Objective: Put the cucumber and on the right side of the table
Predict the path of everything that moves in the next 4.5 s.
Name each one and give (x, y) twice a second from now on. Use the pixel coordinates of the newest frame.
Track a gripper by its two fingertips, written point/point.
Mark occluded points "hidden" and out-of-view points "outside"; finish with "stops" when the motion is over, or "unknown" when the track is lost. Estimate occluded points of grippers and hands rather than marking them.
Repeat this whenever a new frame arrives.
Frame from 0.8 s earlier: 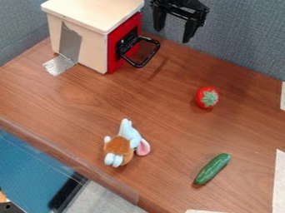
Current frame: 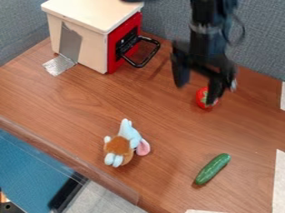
green cucumber: (212, 169) (216, 172) (219, 175) (219, 176) (216, 162) (190, 79) (145, 10) (115, 11) (97, 10) (98, 8)
black robot gripper: (180, 87)/(209, 105) (192, 131)/(220, 152) (204, 174)/(231, 198) (207, 178)/(223, 192) (206, 165)/(220, 176) (180, 80)/(194, 89) (134, 12)/(147, 18) (103, 13)/(116, 17) (85, 12)/(97, 16) outside

